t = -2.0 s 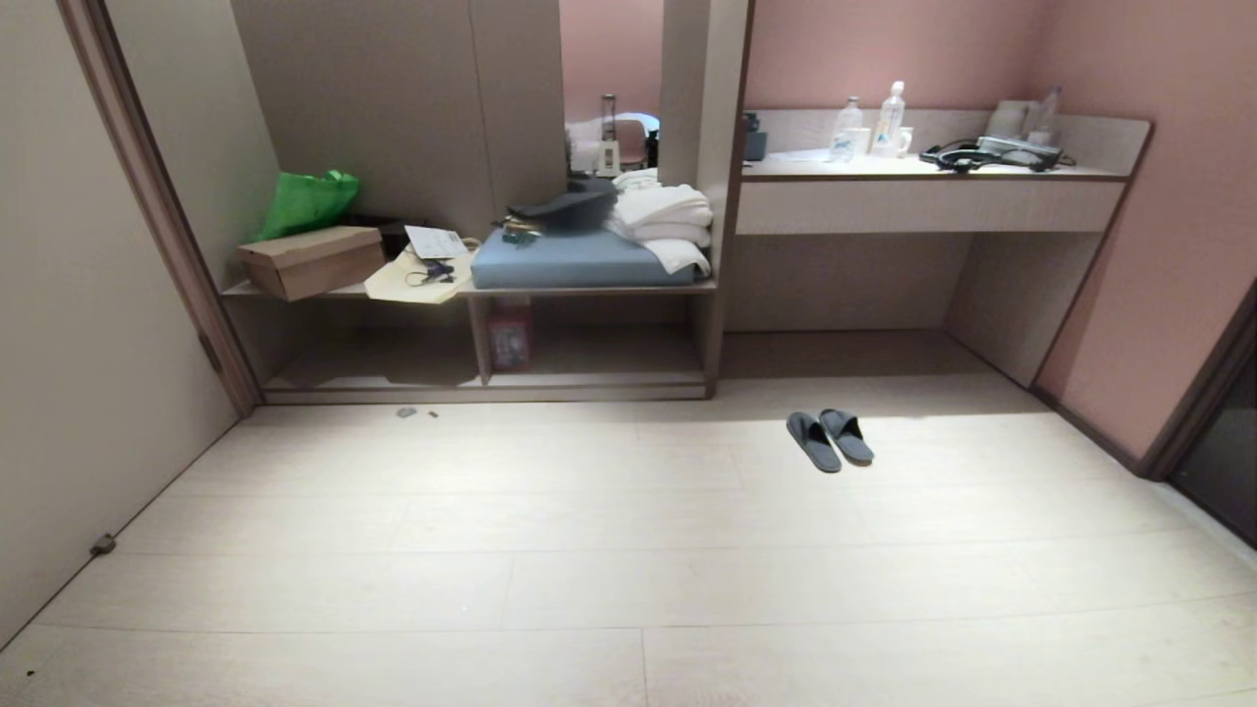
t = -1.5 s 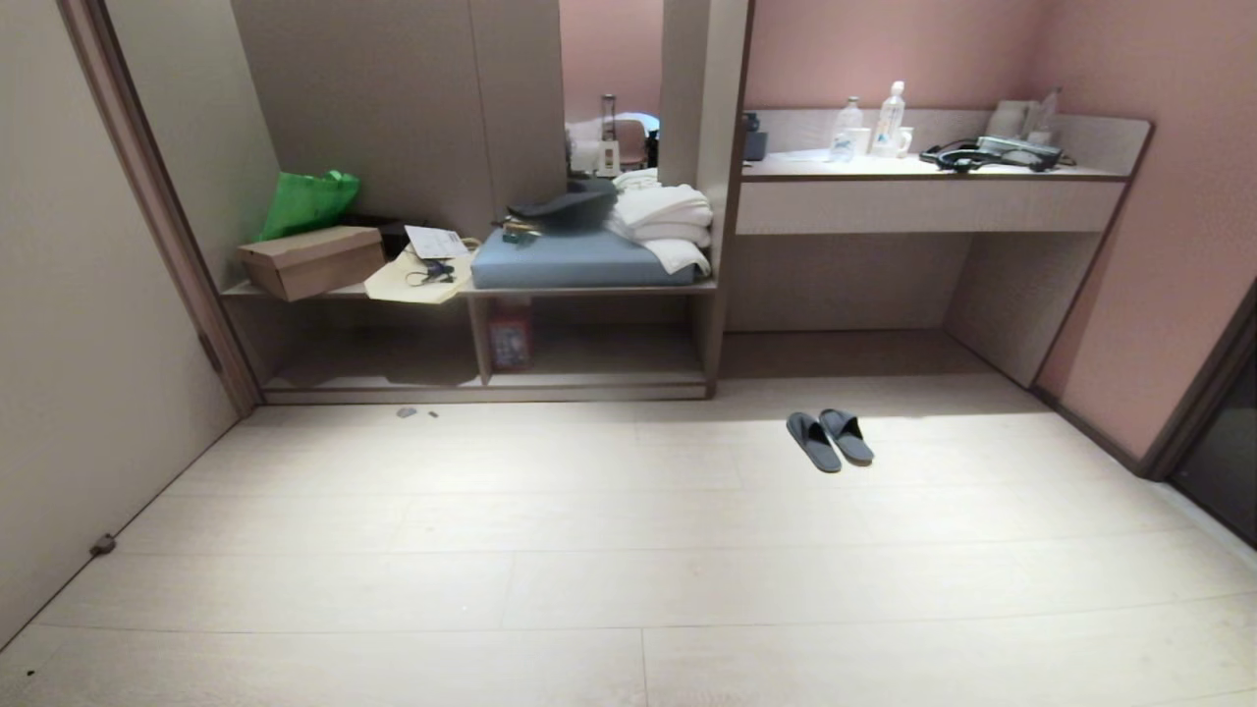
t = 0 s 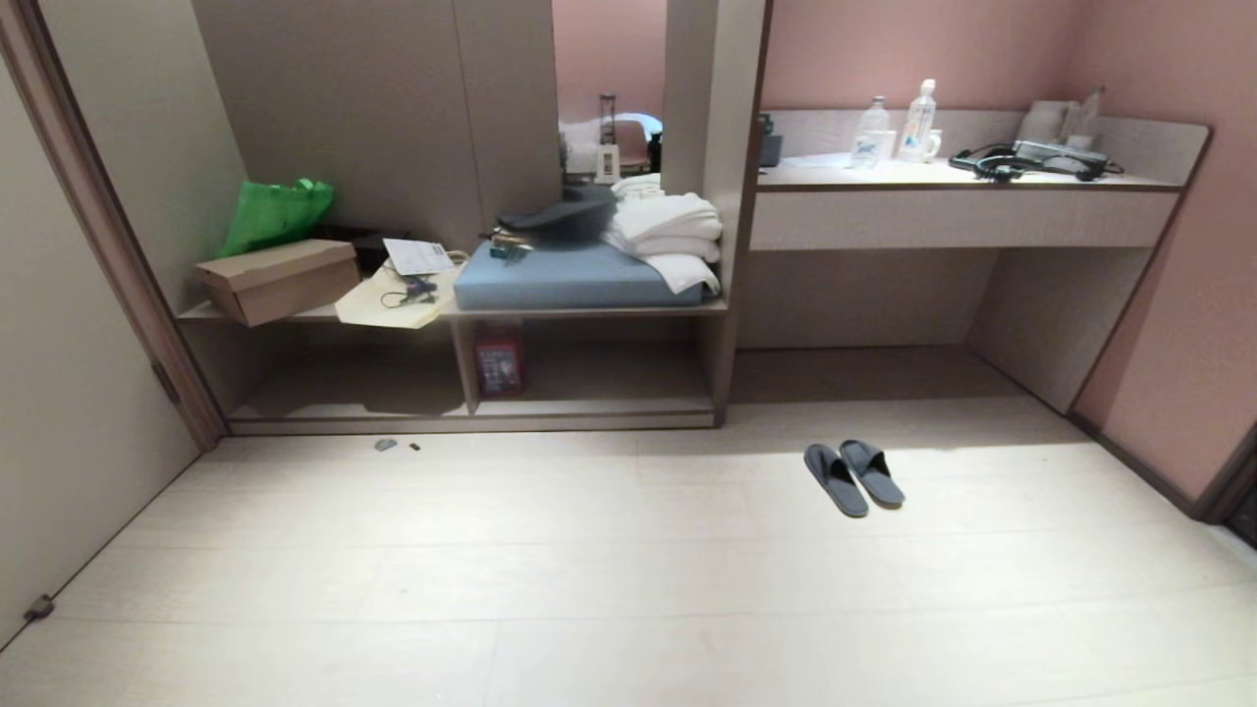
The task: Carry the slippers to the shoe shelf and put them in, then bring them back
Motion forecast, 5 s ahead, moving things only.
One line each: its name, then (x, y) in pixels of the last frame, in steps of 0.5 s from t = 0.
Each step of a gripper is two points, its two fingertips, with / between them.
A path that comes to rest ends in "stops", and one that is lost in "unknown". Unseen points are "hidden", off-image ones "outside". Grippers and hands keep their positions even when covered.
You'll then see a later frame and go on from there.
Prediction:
dark gray slipper: (835, 479) (852, 509) (869, 538) (887, 570) (910, 610) (927, 639) (931, 649) (900, 650) (855, 653) (815, 655) (805, 656)
dark gray slipper: (872, 473) (890, 501) (909, 529) (930, 560) (956, 598) (974, 626) (978, 634) (949, 636) (905, 639) (868, 641) (858, 642)

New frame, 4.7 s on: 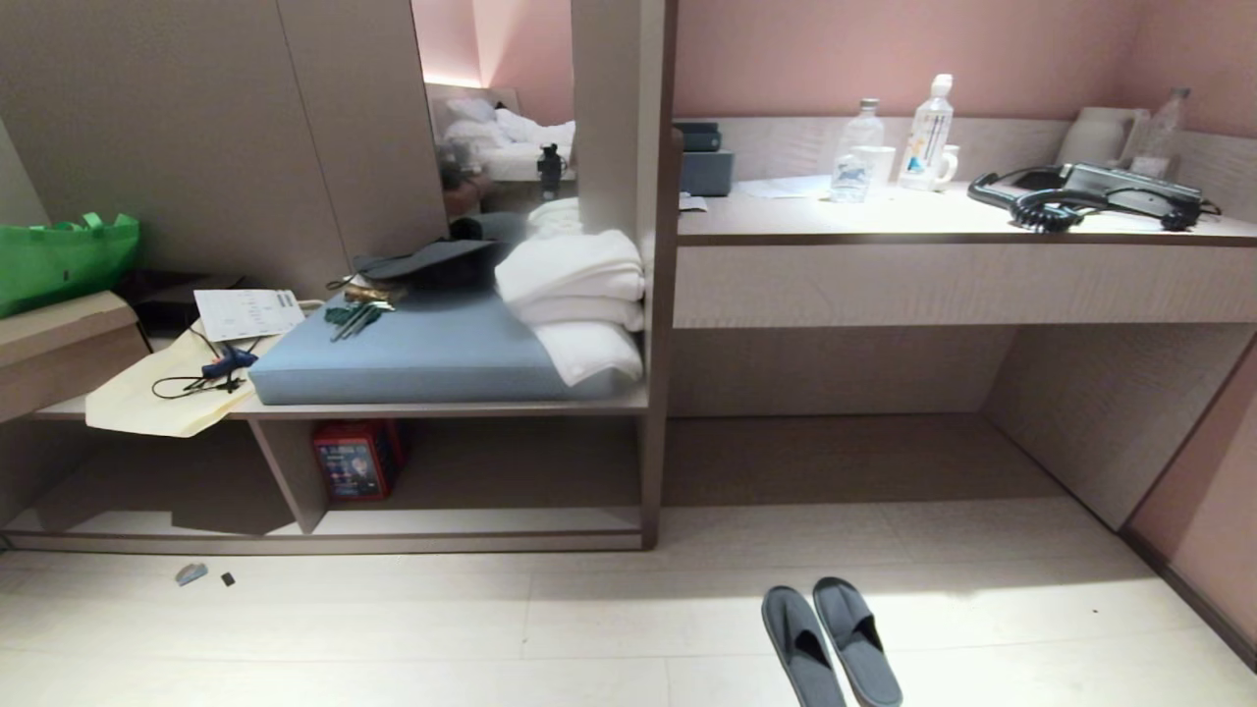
dark gray slipper: (803, 656) (805, 656) (807, 632) (809, 603) (811, 574) (816, 545) (822, 518) (830, 490) (841, 464) (854, 437) (873, 410)
dark gray slipper: (856, 642) (858, 642) (860, 619) (863, 590) (868, 560) (874, 532) (884, 504) (894, 476) (908, 449) (928, 421) (953, 394)

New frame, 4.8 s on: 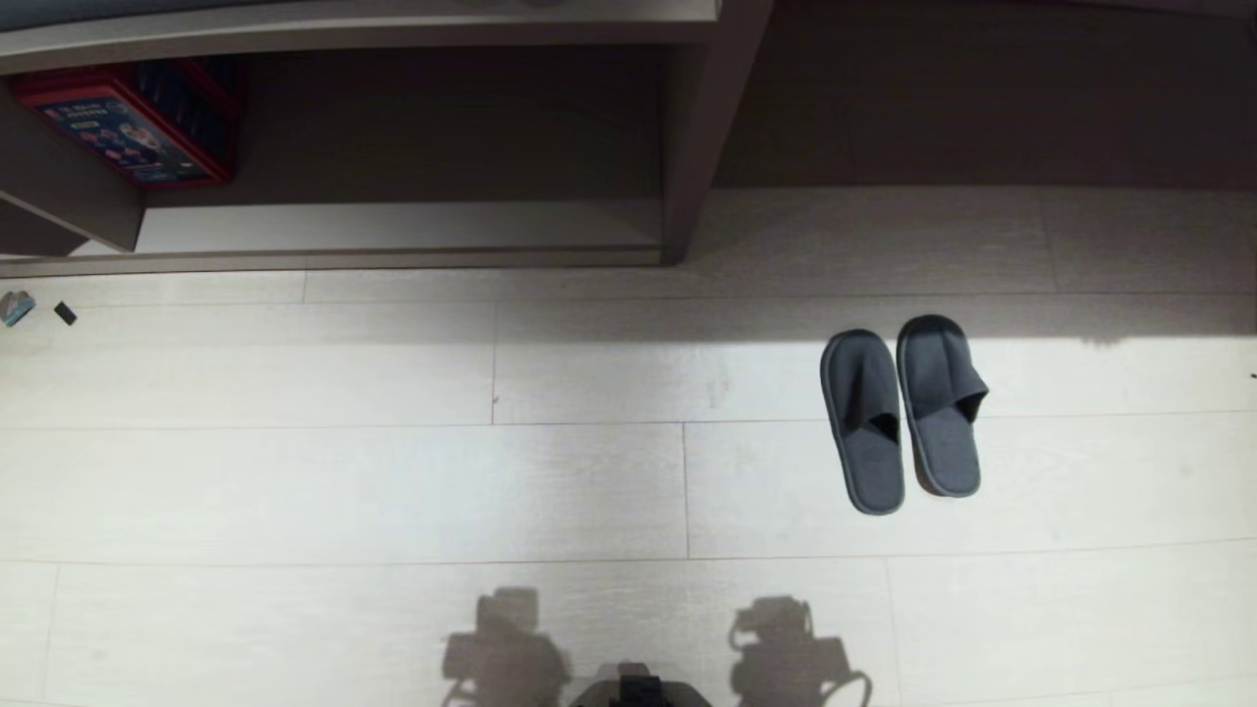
dark gray slipper: (864, 420) (886, 394) (910, 368) (946, 339) (979, 315) stops
dark gray slipper: (941, 405) (971, 377) (1005, 350) (1051, 320) (1093, 296) stops
robot's right gripper: outside outside outside outside outside outside outside (1145, 422)/(1149, 422) (1031, 361)/(1106, 347) (1022, 354)/(1130, 339) (1031, 345)/(1150, 340)

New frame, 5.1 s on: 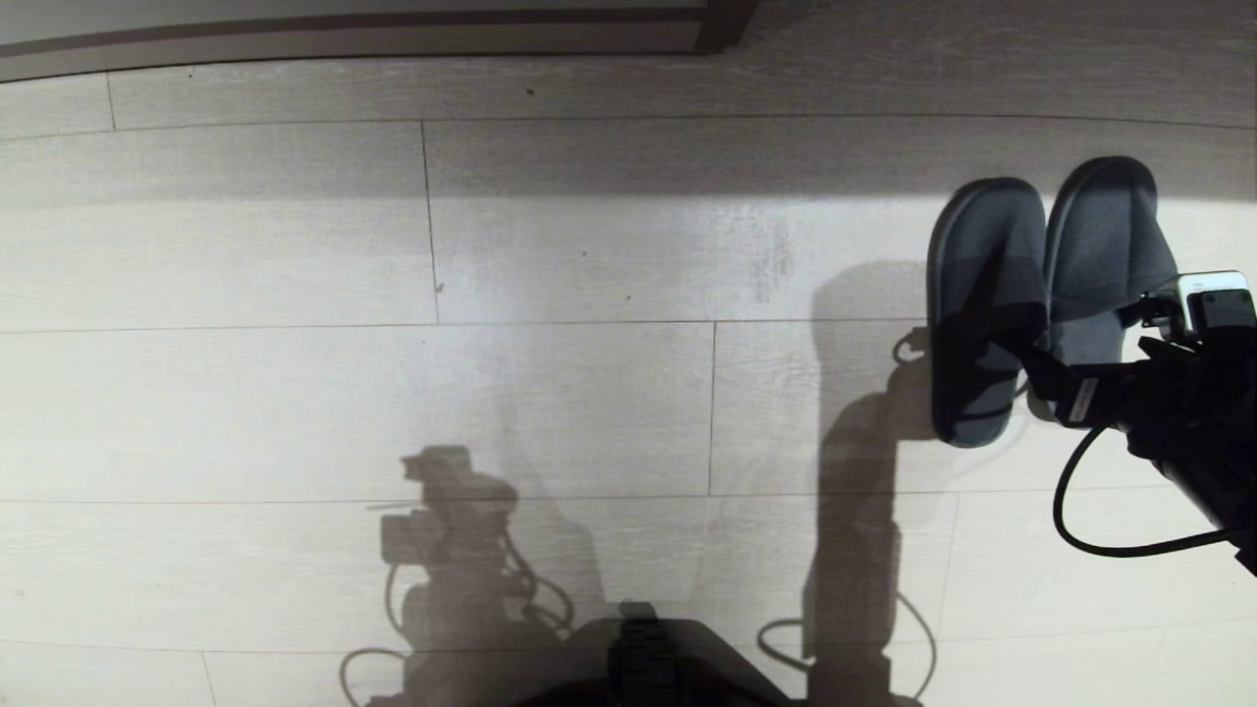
dark gray slipper: (984, 310) (984, 310) (984, 310) (984, 306) (984, 301) (984, 298) (984, 298) (986, 287) (993, 273) (998, 279) (1009, 286)
dark gray slipper: (1102, 291) (1102, 291) (1102, 291) (1102, 291) (1101, 290) (1100, 287) (1099, 284) (1099, 278) (1101, 271) (1110, 274) (1123, 277)
robot's right gripper: (1035, 341)/(1156, 338) (1028, 326)/(1149, 326) (1039, 318)/(1161, 324) (1028, 305)/(1144, 309) (1021, 292)/(1134, 296) (1014, 288)/(1124, 292) (1006, 283)/(1112, 287) (1006, 268)/(1111, 272) (1011, 253)/(1116, 258) (1034, 257)/(1081, 259) (1039, 283)/(1043, 283)

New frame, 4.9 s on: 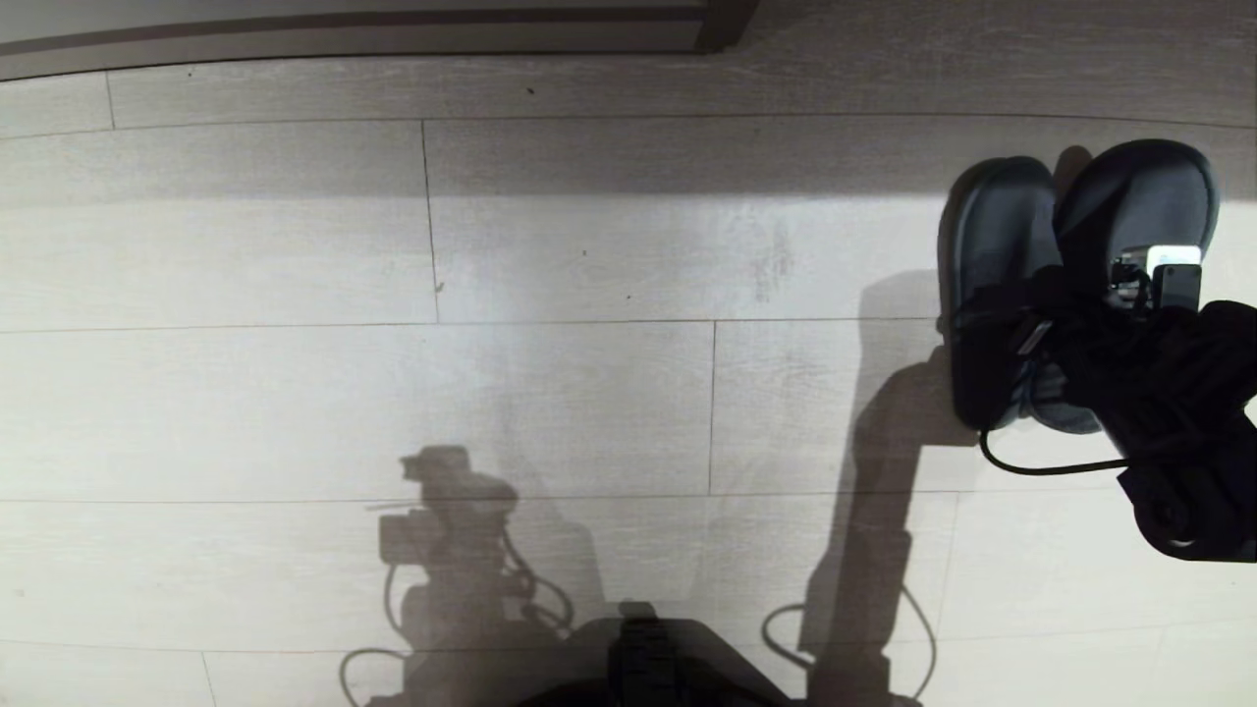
dark gray slipper: (1002, 291) (1029, 272) (1066, 255) (1166, 253) (1226, 251) hidden hidden (1237, 617) (1230, 632) (1220, 652) (1213, 664)
dark gray slipper: (1119, 281) (1132, 265) (1151, 261) (1211, 331) (1247, 373) hidden hidden (1249, 481) (1248, 511) (1246, 547) (1245, 572)
robot's right gripper: (1041, 278)/(1044, 278) (1071, 254)/(1074, 254) (1118, 229)/(1121, 229) (1228, 196)/(1231, 197) outside outside outside outside outside outside outside

